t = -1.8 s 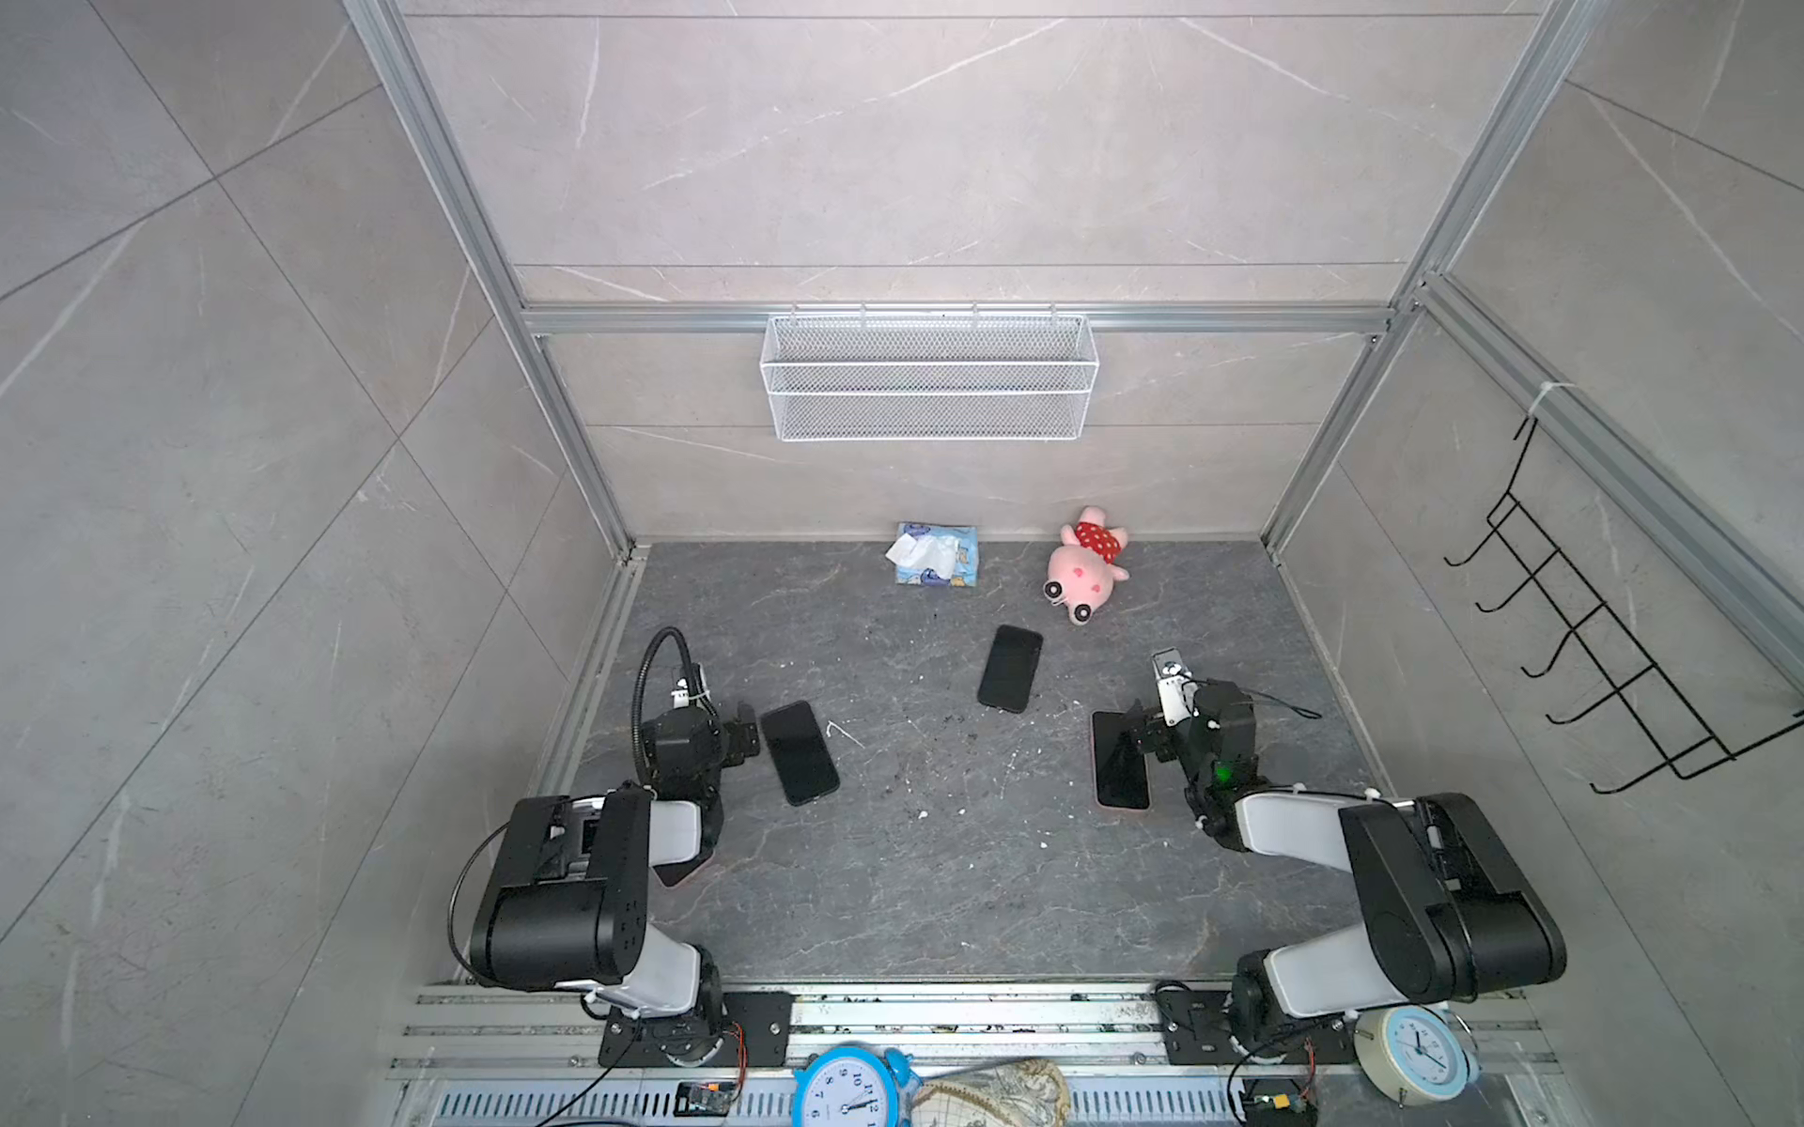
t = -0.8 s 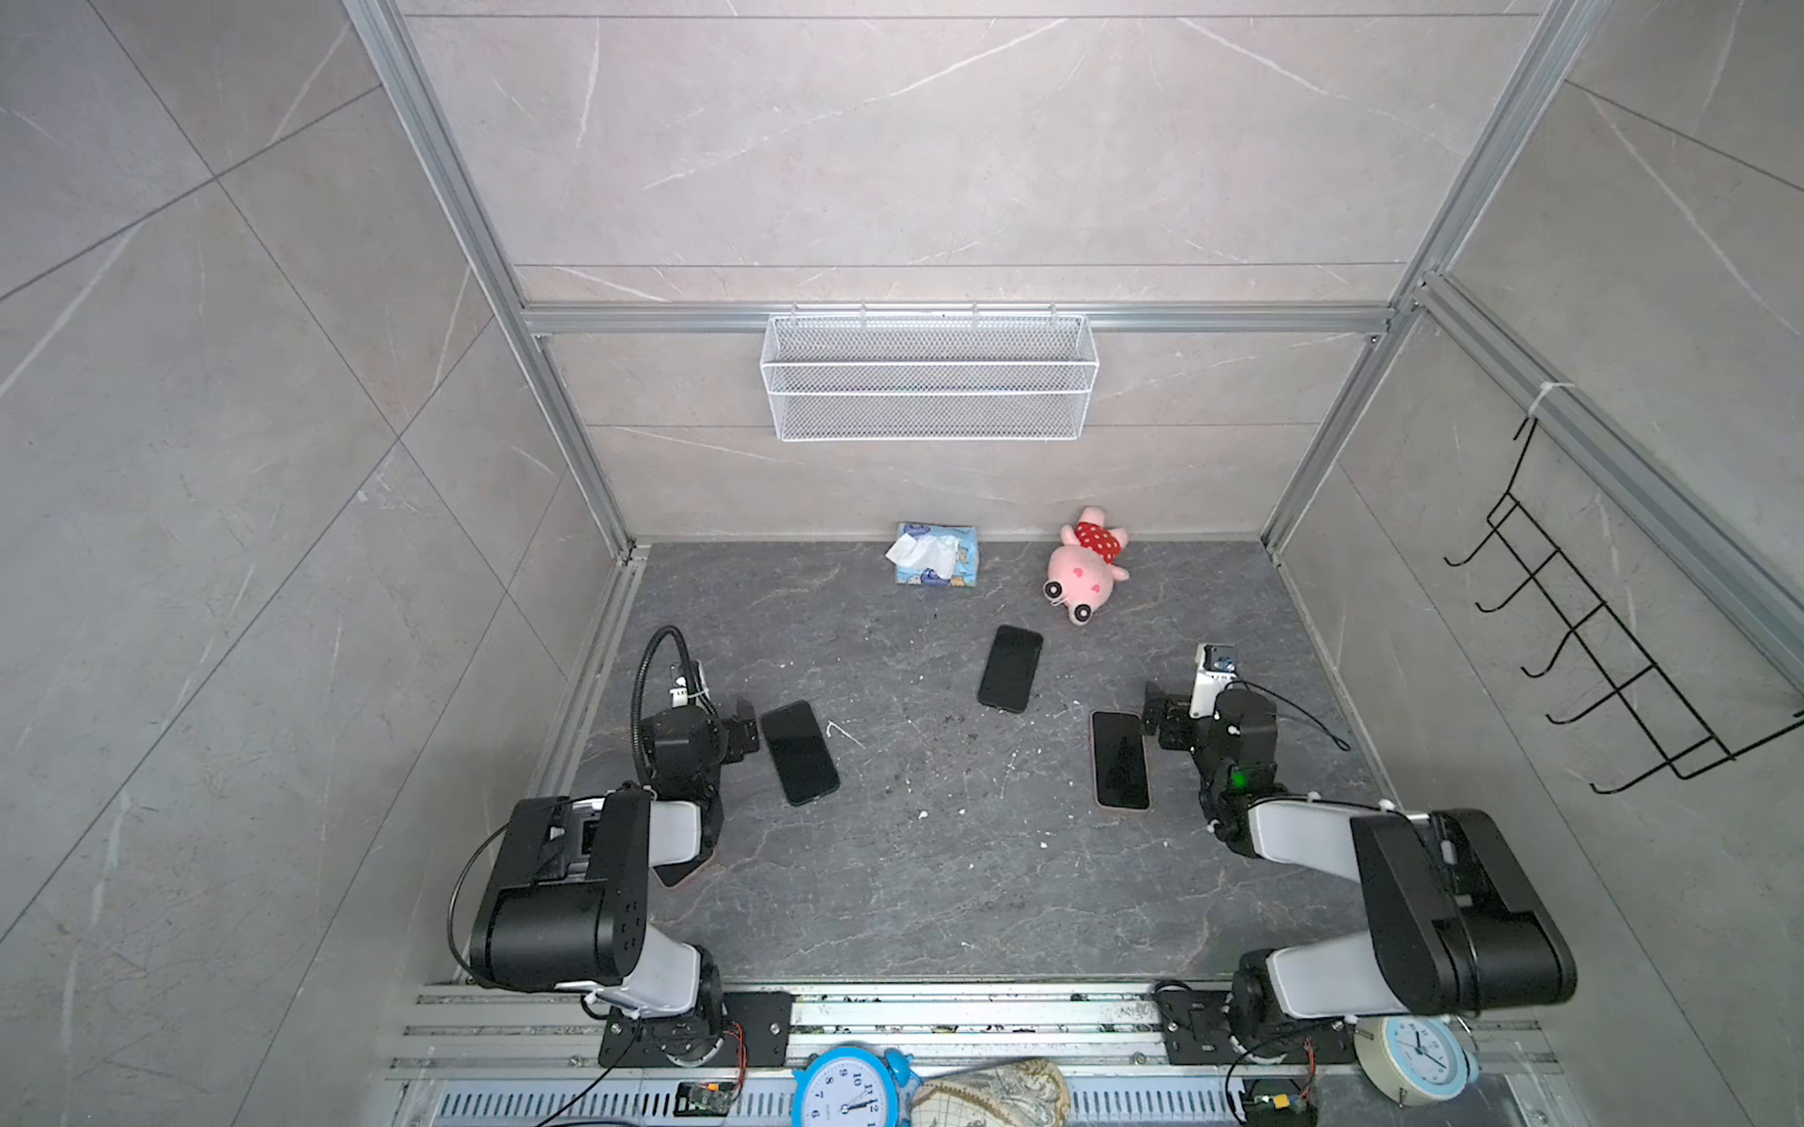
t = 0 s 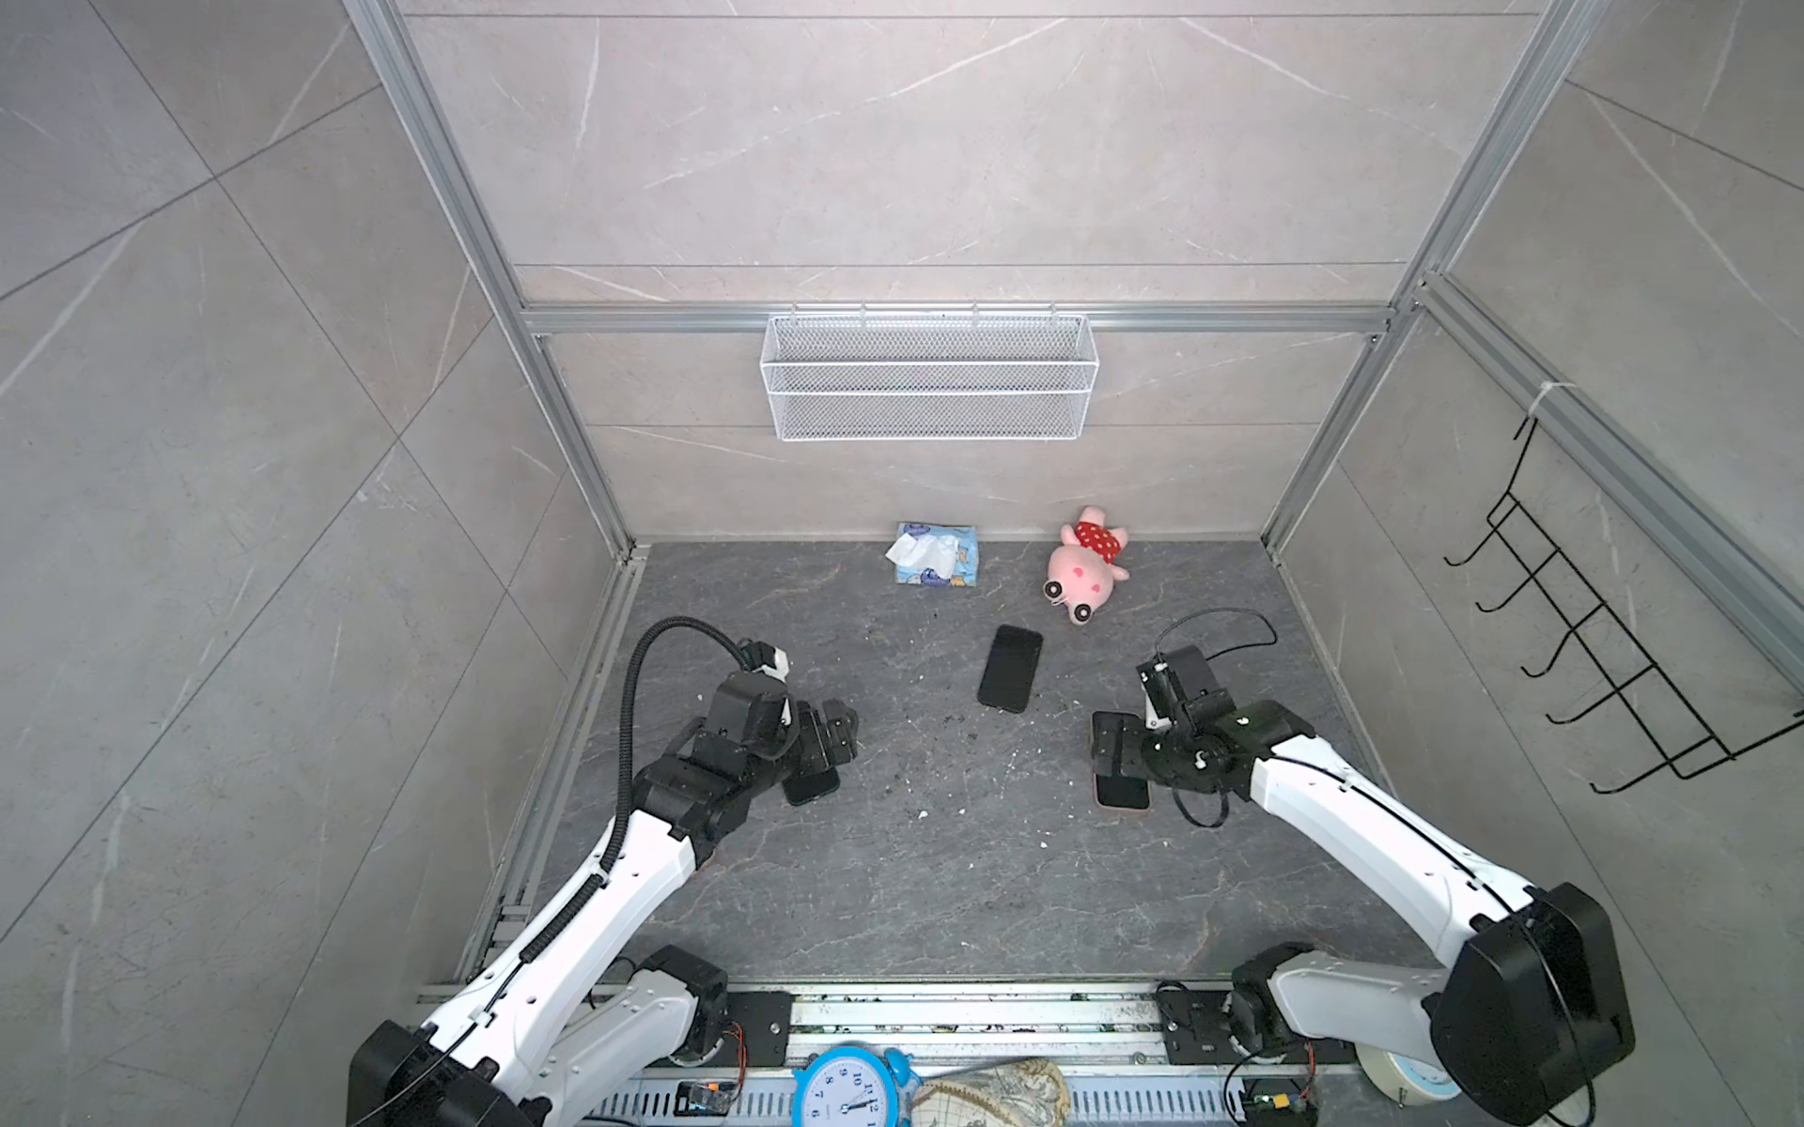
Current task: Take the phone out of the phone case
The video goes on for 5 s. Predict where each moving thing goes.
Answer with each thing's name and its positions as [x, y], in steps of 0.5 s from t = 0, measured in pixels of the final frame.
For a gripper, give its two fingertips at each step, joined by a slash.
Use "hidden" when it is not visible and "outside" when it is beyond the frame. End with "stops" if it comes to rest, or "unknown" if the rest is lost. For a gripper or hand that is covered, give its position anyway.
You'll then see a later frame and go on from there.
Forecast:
black smartphone: [1119, 758] [1119, 758] [1119, 758] [1106, 760] [1065, 761] [1026, 762] [1002, 750] [952, 680] [927, 642] stops
pink phone case: [1119, 761] [1119, 761] [1119, 761] [1106, 763] [1065, 762] [1026, 762] [1002, 750] [952, 682] [927, 645] stops
robot's left gripper: [787, 737]/[854, 718] [823, 773]/[893, 762] [847, 759]/[916, 749] [892, 749]/[957, 738] [957, 739]/[1006, 713] [985, 745]/[1005, 728] [996, 730]/[999, 727] [883, 628]/[885, 624] [880, 633]/[879, 629] stops
robot's right gripper: [1095, 752]/[1166, 765] [1089, 791]/[1159, 800] [1087, 785]/[1154, 792] [1097, 783]/[1148, 788] [1041, 787]/[1089, 781] [1012, 797]/[1055, 785] [1007, 795]/[1049, 784] [1013, 689]/[1034, 702] [967, 684]/[973, 696] stops

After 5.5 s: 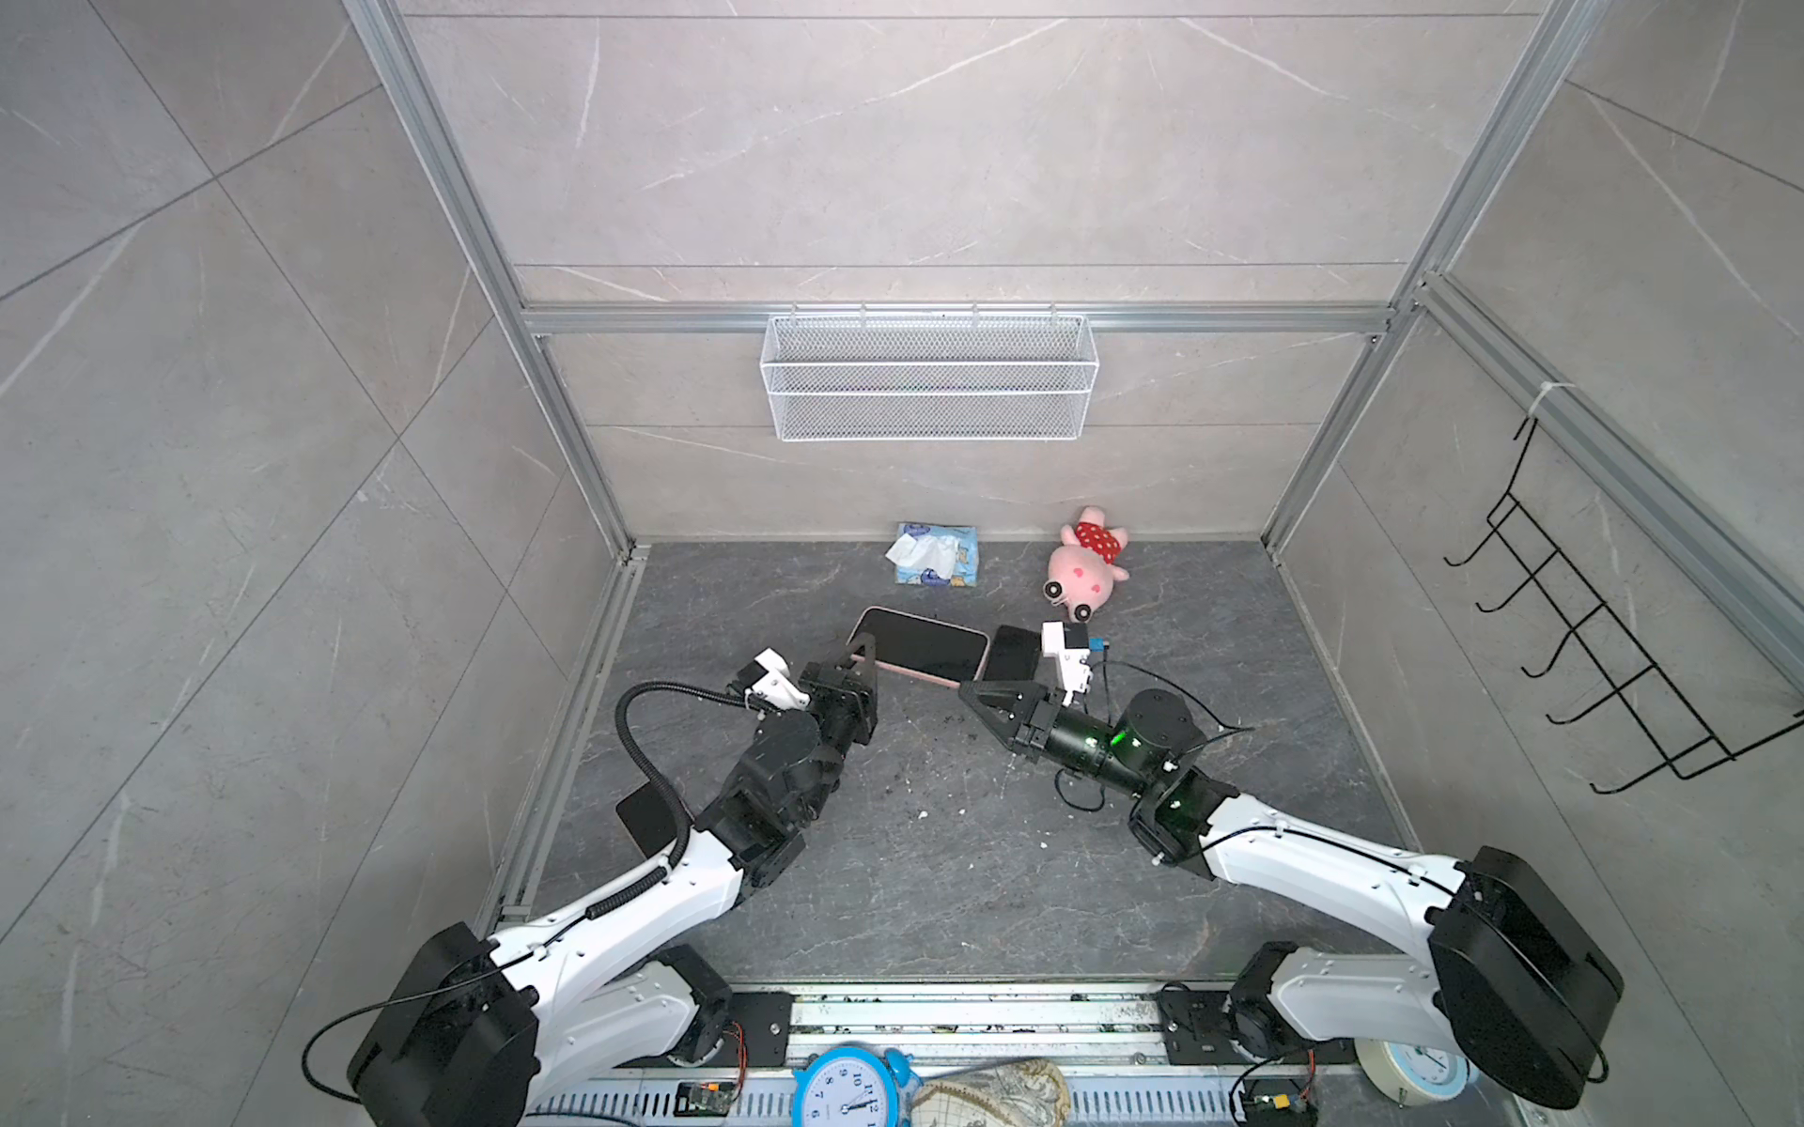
black smartphone: [919, 645] [939, 648] [942, 643] [943, 641] [940, 642] [936, 642] [949, 641] [960, 634] stops
pink phone case: [919, 648] [939, 648] [942, 643] [943, 641] [940, 642] [936, 642] [949, 641] [960, 635] stops
robot's left gripper: [872, 642]/[872, 637] [890, 635]/[889, 630] [893, 629]/[892, 624] [893, 629]/[892, 623] [891, 631]/[890, 626] [892, 633]/[891, 627] [894, 629]/[893, 624] [904, 618]/[903, 613] stops
robot's right gripper: [960, 689]/[960, 691] [955, 711]/[956, 711] [983, 746]/[999, 734] [979, 693]/[981, 697] [976, 688]/[976, 689] [973, 689]/[974, 689] [973, 687]/[973, 686] [986, 718]/[1002, 708] [994, 682]/[997, 682] stops

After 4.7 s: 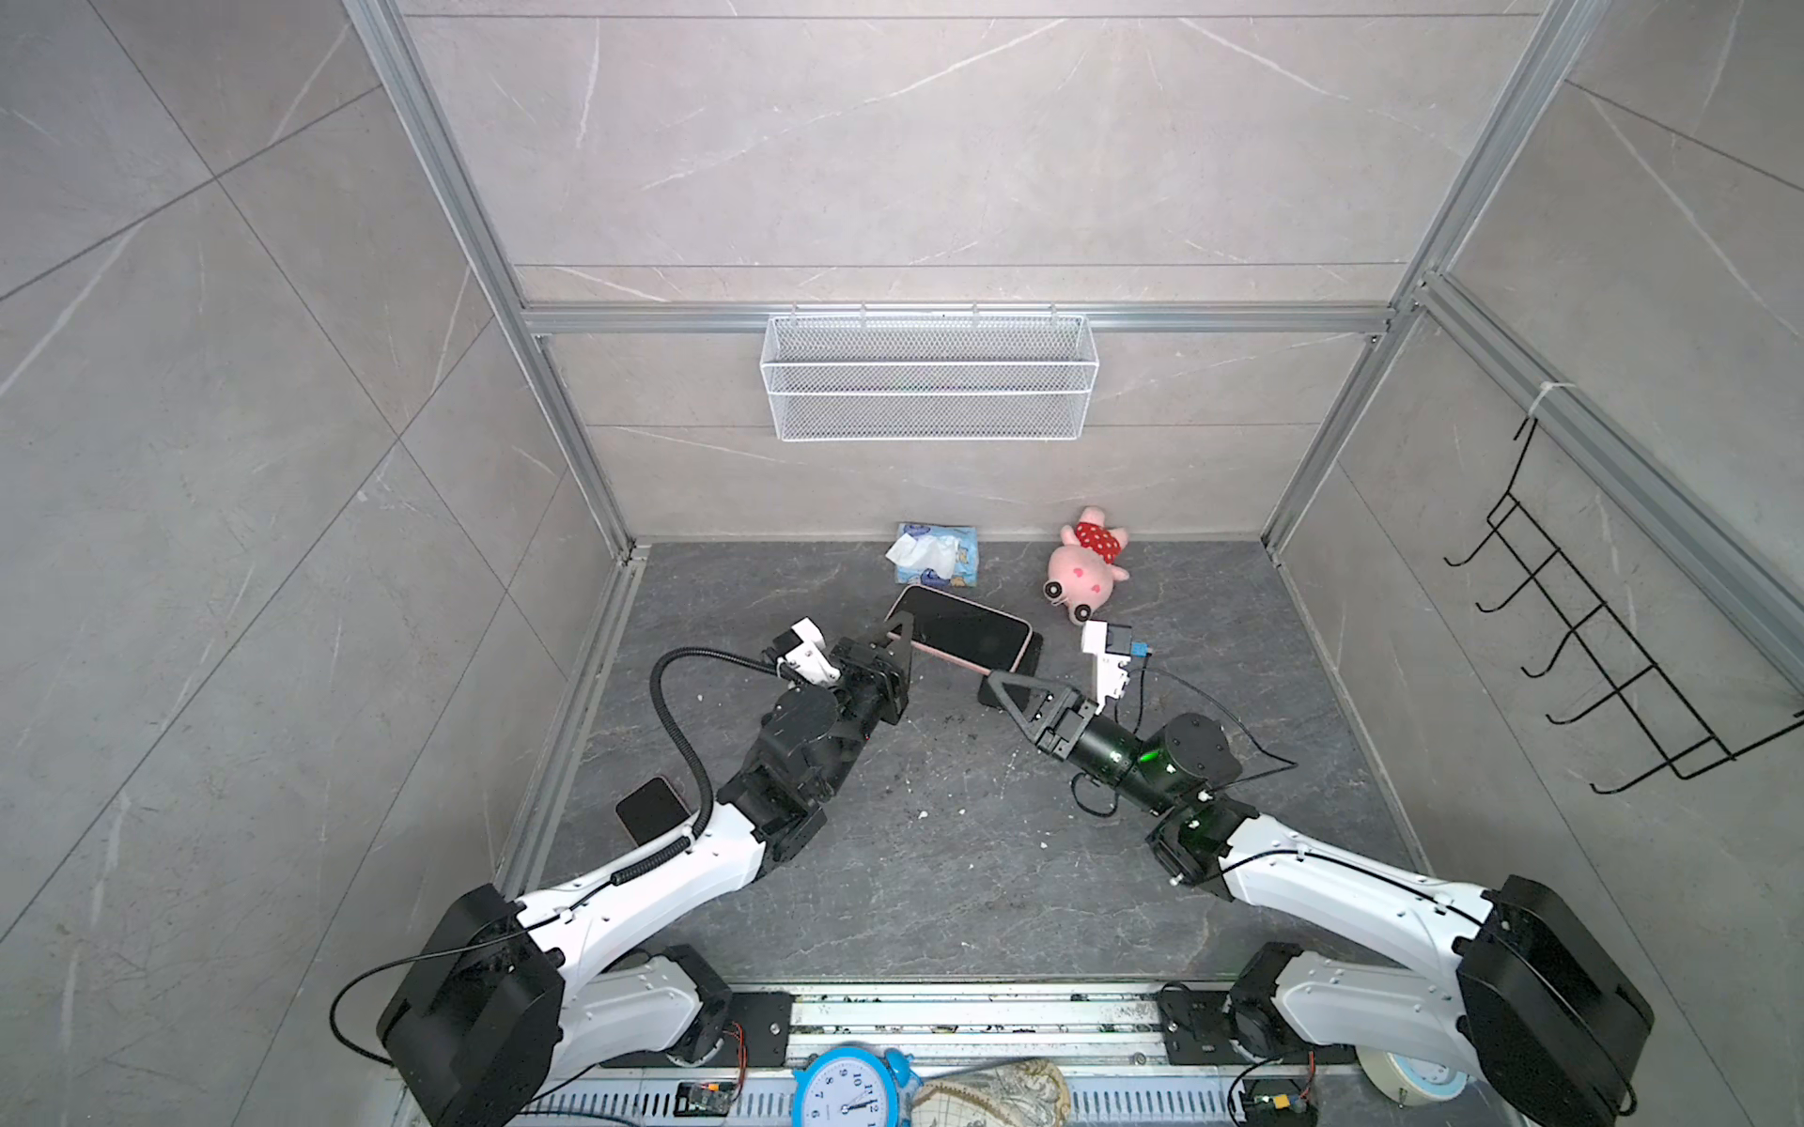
black smartphone: [961, 628] [967, 631] [970, 626] [973, 623] [973, 623] [980, 623] [1020, 616] [998, 603] [988, 631] [995, 685] [1006, 685]
pink phone case: [961, 631] [967, 631] [970, 628] [973, 625] [973, 625] [980, 623] [1020, 616] [998, 606] [988, 631] [995, 687] [1006, 685]
robot's left gripper: [911, 620]/[910, 615] [925, 615]/[925, 609] [925, 606]/[925, 601] [925, 609]/[925, 603] [928, 613]/[927, 608] [935, 612]/[934, 606] [966, 595]/[966, 589] [951, 588]/[950, 582] [969, 589]/[971, 588] [989, 633]/[990, 636] [1001, 634]/[1001, 638]
robot's right gripper: [990, 676]/[990, 676] [998, 677]/[998, 677] [1029, 707]/[1041, 702] [1013, 671]/[1009, 677] [1010, 665]/[1006, 668] [1010, 667]/[1009, 667] [1020, 661]/[1021, 661] [1070, 682]/[1086, 672] [1086, 695]/[1118, 672] [1053, 769]/[1069, 727] [1020, 776]/[1027, 744]

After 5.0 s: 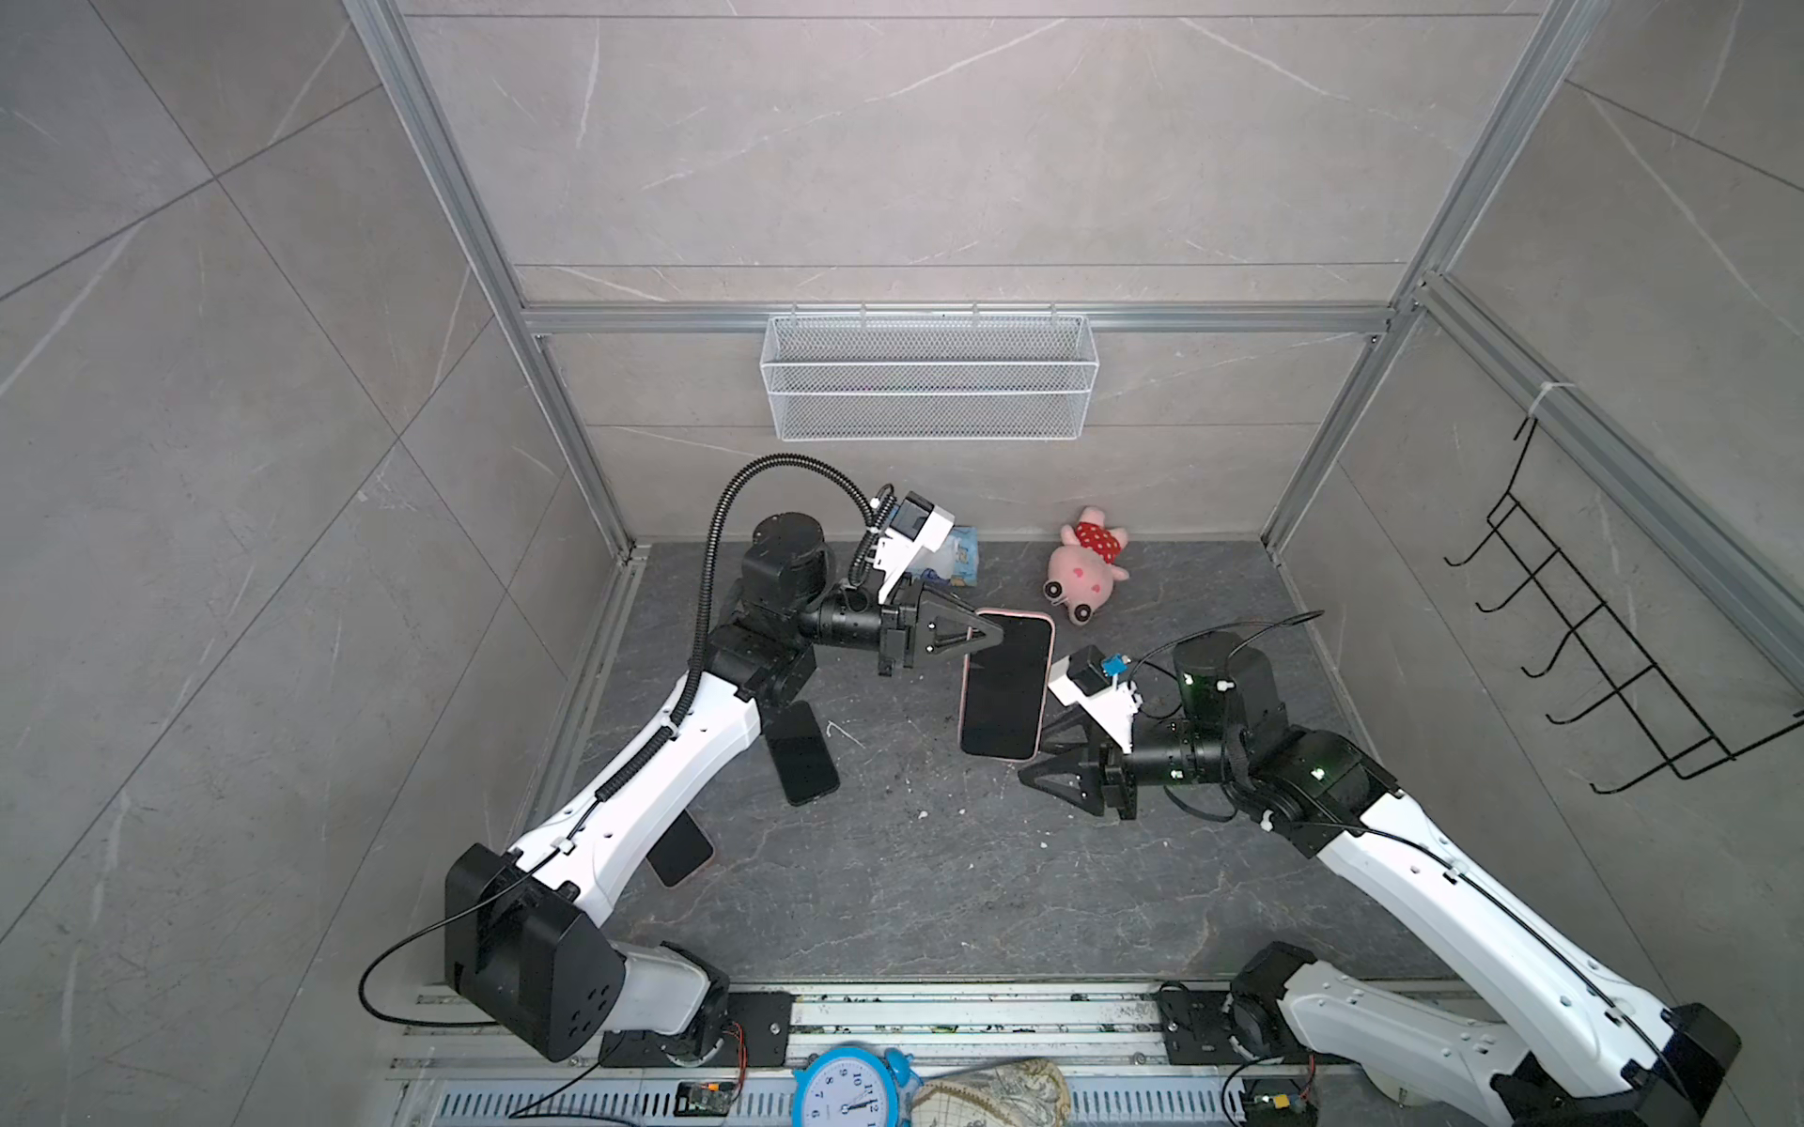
black smartphone: [1006, 685] [1006, 682] [1013, 672] [1024, 655] [1005, 632] [995, 621] [995, 619] stops
pink phone case: [1006, 685] [1006, 682] [1013, 672] [1024, 655] [1005, 632] [995, 621] [995, 619] stops
robot's left gripper: [1001, 634]/[1001, 638] [1003, 633]/[1002, 637] [1015, 622]/[1014, 625] [1054, 592]/[1054, 590] [993, 561]/[995, 558] [989, 561]/[989, 558] stops
robot's right gripper: [1020, 776]/[1027, 744] [1022, 757]/[1024, 744] [1019, 761]/[1020, 751] [1002, 735]/[1003, 733] [1057, 734]/[1077, 693] [1008, 698]/[1022, 690] [1012, 702]/[1024, 697] [1022, 696]/[1029, 689] stops

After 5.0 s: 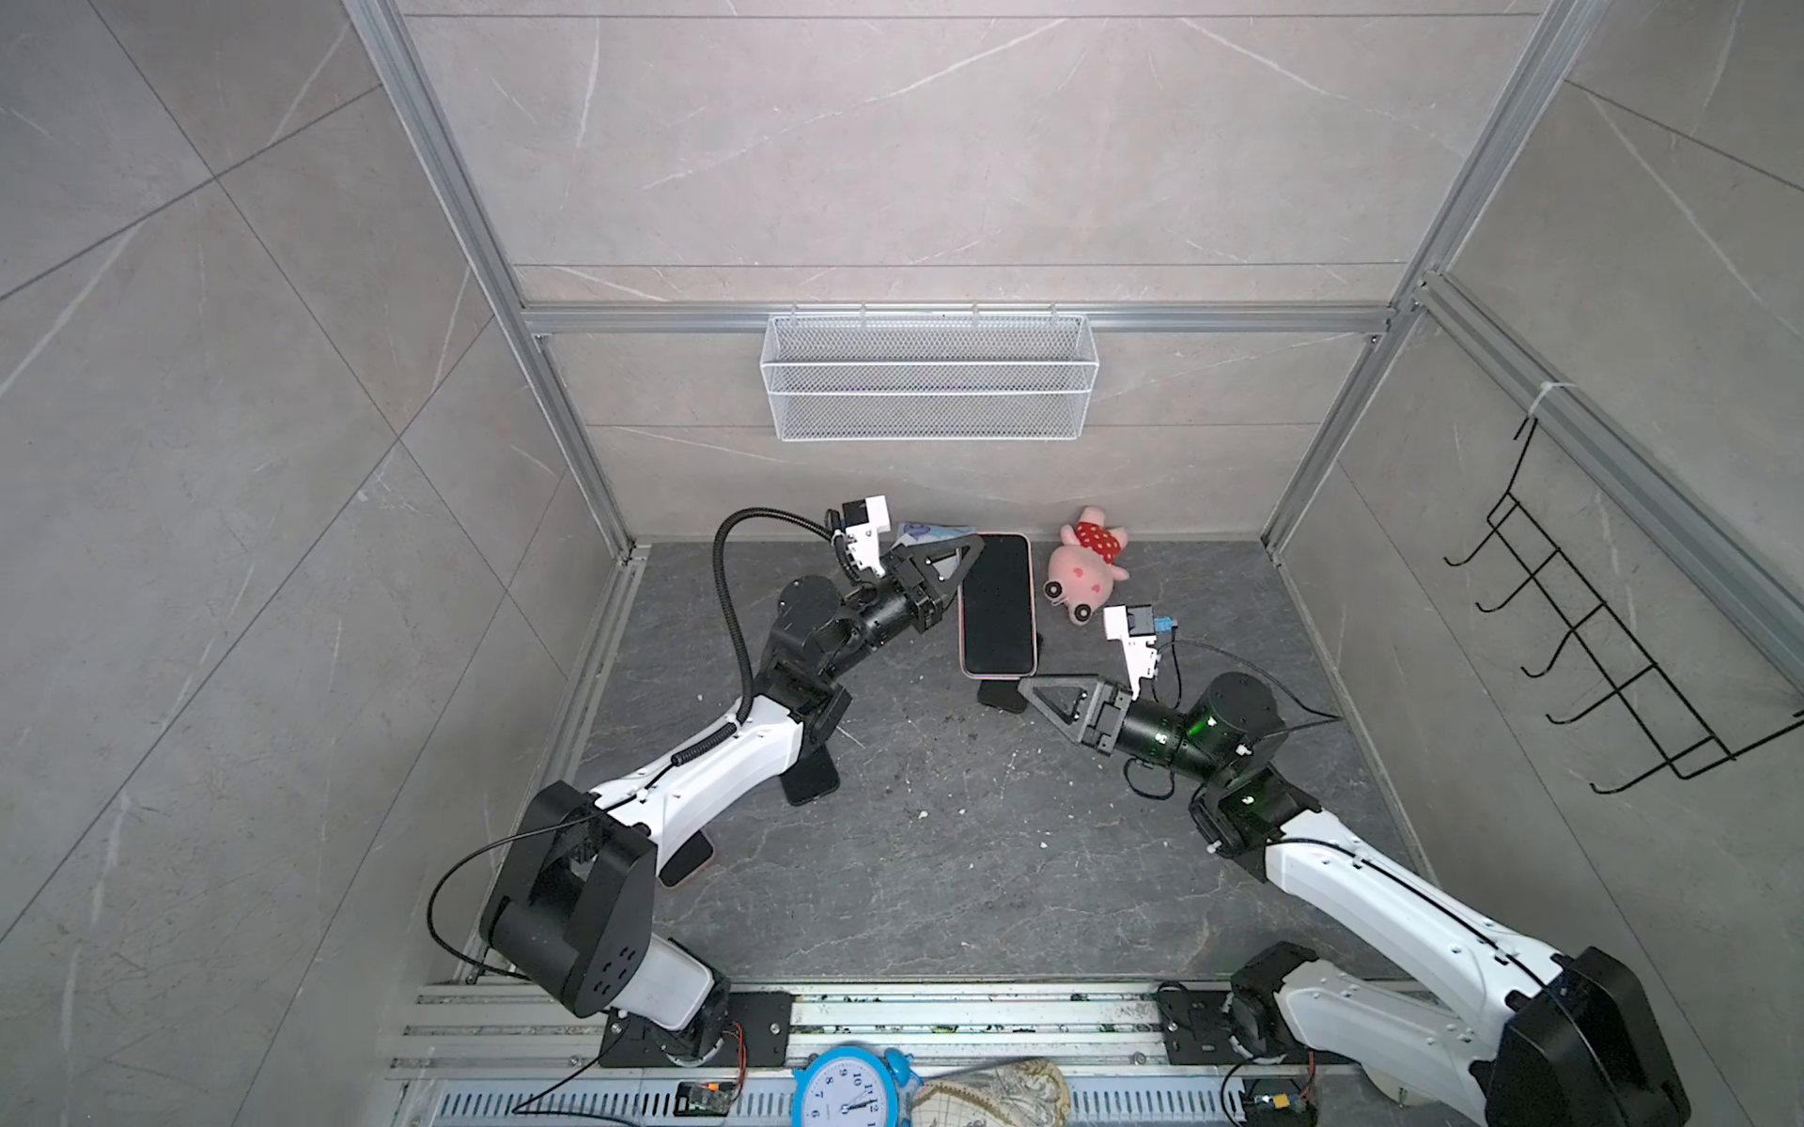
black smartphone: [998, 606] [1001, 600] [1018, 620] [1014, 662] [1018, 703] [1006, 754] [998, 780] hidden hidden hidden [922, 842]
pink phone case: [998, 606] [1001, 600] [1018, 620] [1014, 665] [1019, 709] [1014, 762] [1009, 786] hidden hidden hidden [1001, 831]
robot's left gripper: [985, 548]/[986, 544] [985, 543]/[986, 540] [1008, 559]/[1009, 556] [999, 610]/[999, 607] [978, 696]/[997, 669] [954, 726]/[1002, 729] [968, 799]/[1014, 842] [967, 801]/[999, 834] [986, 813]/[991, 818] [942, 826]/[947, 831] [934, 856]/[941, 866]
robot's right gripper: [1020, 682]/[1023, 680] [1020, 678]/[1021, 676] [1024, 666]/[1024, 666] [1027, 688]/[1026, 688] [1035, 723]/[1035, 724] [1022, 782]/[1023, 783] [1008, 805]/[1009, 805] [998, 813]/[999, 814] [998, 815]/[998, 816] [1024, 841]/[1026, 841] [1021, 849]/[1022, 849]

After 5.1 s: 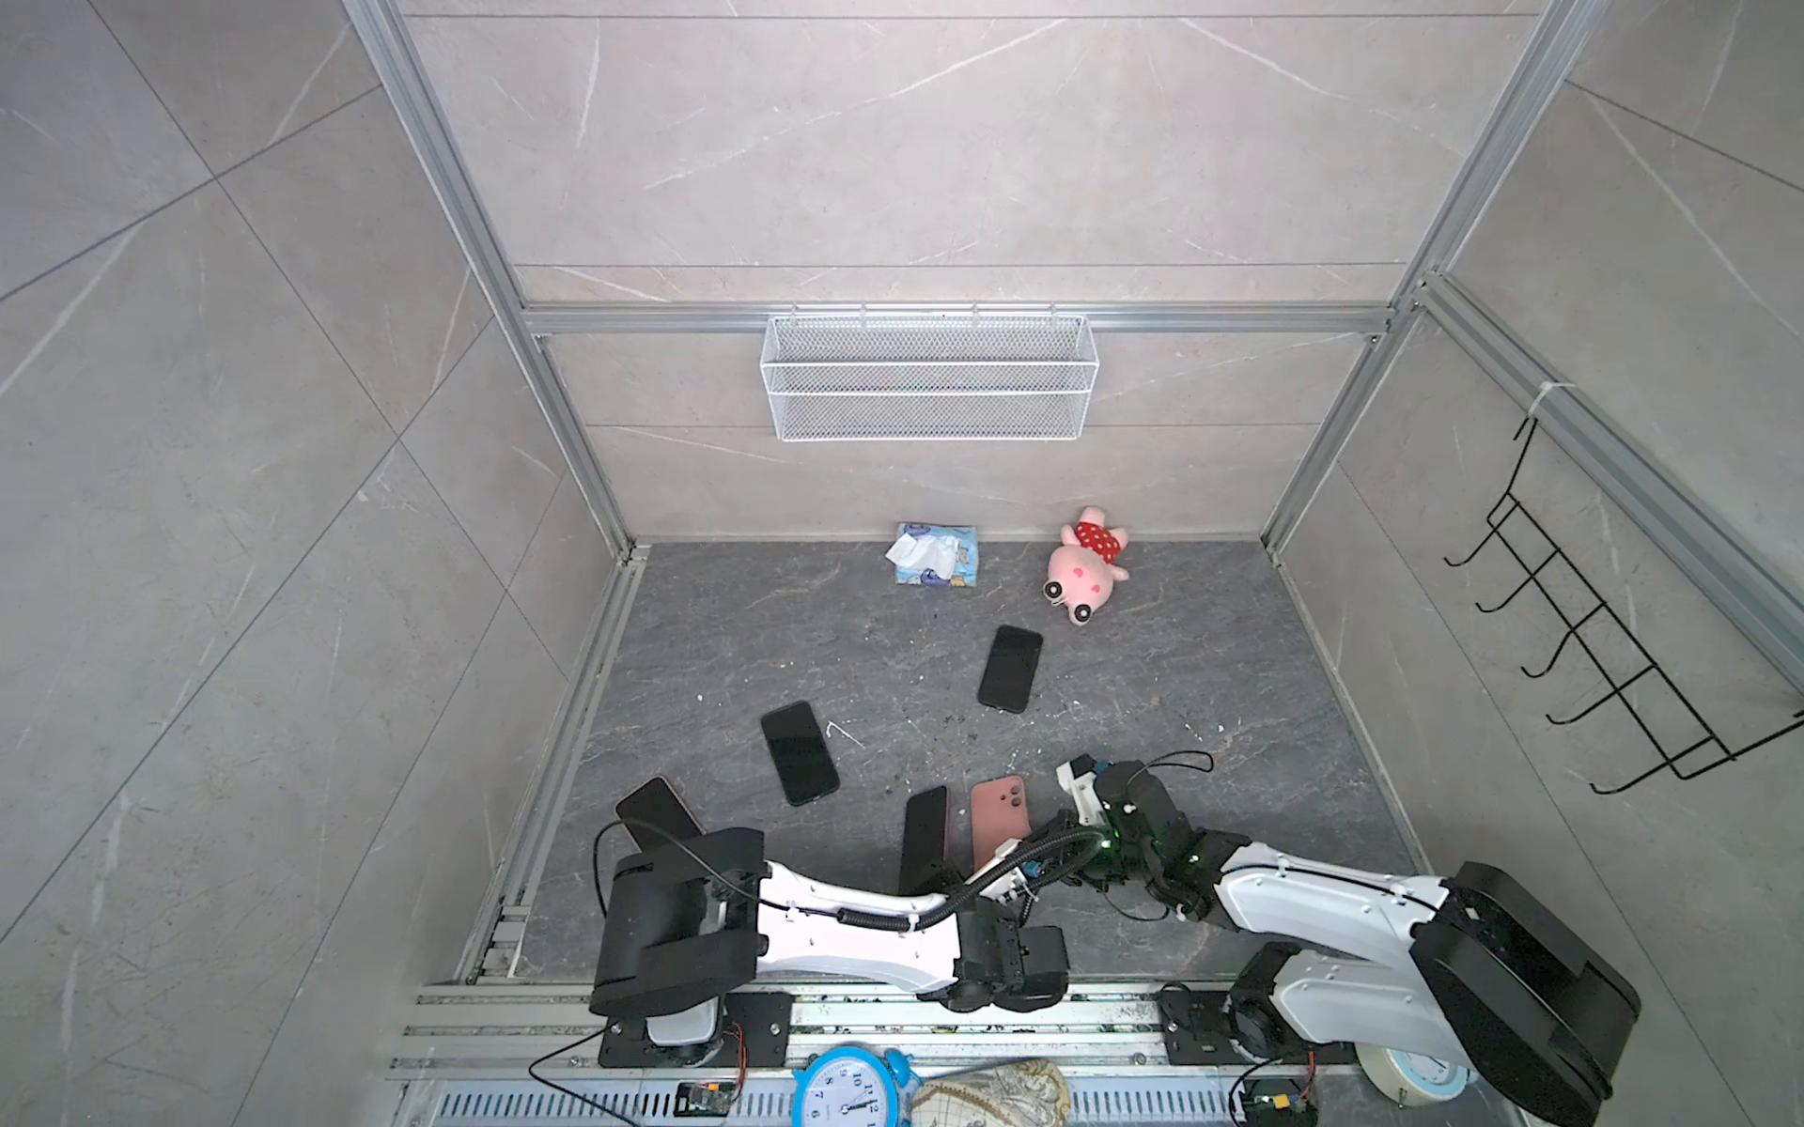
black smartphone: [922, 842] [909, 842] [878, 845] stops
pink phone case: [1001, 831] [981, 841] [934, 845] stops
robot's left gripper: [931, 864]/[948, 888] [900, 848]/[955, 891] [764, 796]/[843, 788] [757, 791]/[827, 769] [765, 751]/[828, 727] [769, 745]/[827, 724] [773, 743]/[818, 725] [771, 763]/[809, 734] [790, 739]/[822, 706] [794, 742]/[824, 708] [805, 736]/[842, 703]
robot's right gripper: [1016, 850]/[1017, 851] [1001, 865]/[1002, 866] [947, 863]/[949, 864] [943, 841]/[1002, 845] [941, 827]/[1003, 816] [906, 805]/[968, 788] [886, 807]/[942, 789] [852, 776]/[898, 762] [829, 769]/[865, 761] [828, 763]/[844, 760] [848, 757]/[853, 756]

